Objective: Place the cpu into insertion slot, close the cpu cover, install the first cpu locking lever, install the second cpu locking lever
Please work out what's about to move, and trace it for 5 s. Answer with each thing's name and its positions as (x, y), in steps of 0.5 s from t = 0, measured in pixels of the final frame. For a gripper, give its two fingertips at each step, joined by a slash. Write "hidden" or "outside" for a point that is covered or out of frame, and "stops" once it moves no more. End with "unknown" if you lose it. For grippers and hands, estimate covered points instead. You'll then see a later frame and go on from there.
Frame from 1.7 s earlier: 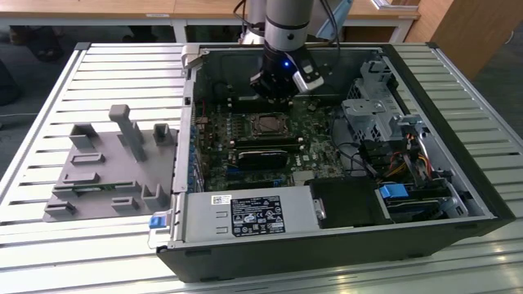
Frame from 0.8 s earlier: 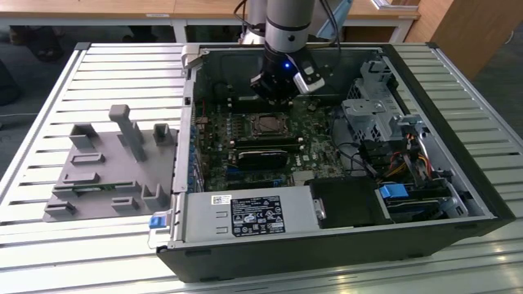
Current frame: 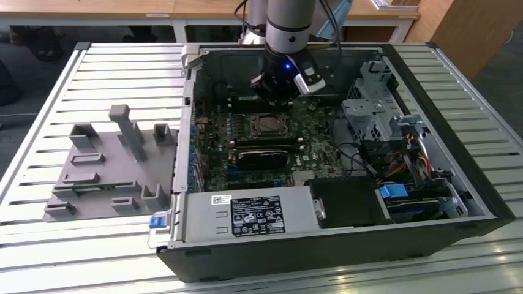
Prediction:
gripper: (277, 112)/(277, 112) (277, 113)/(277, 113) (278, 114)/(277, 115) (278, 116)/(278, 116) (278, 116)/(278, 116) (279, 112)/(278, 112) (279, 111)/(279, 111) (280, 114)/(279, 114) (281, 119)/(280, 119) (282, 124)/(282, 124) (282, 125)/(281, 125)

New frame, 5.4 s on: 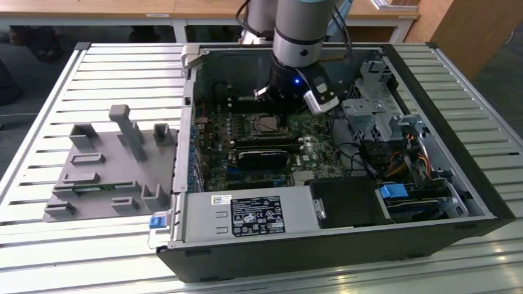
metal cpu locking lever: (283, 129) (280, 129) (278, 130) (276, 130) (274, 131) (272, 132) (271, 133) (269, 134) stops
gripper: (282, 126)/(281, 126) (281, 129)/(281, 129) (277, 130)/(276, 130) (271, 130)/(270, 130) (268, 132)/(268, 132) (267, 134)/(266, 134) (264, 134)/(263, 134) (262, 136)/(262, 136) (260, 137)/(260, 137) (257, 138)/(257, 138) (255, 137)/(255, 137)

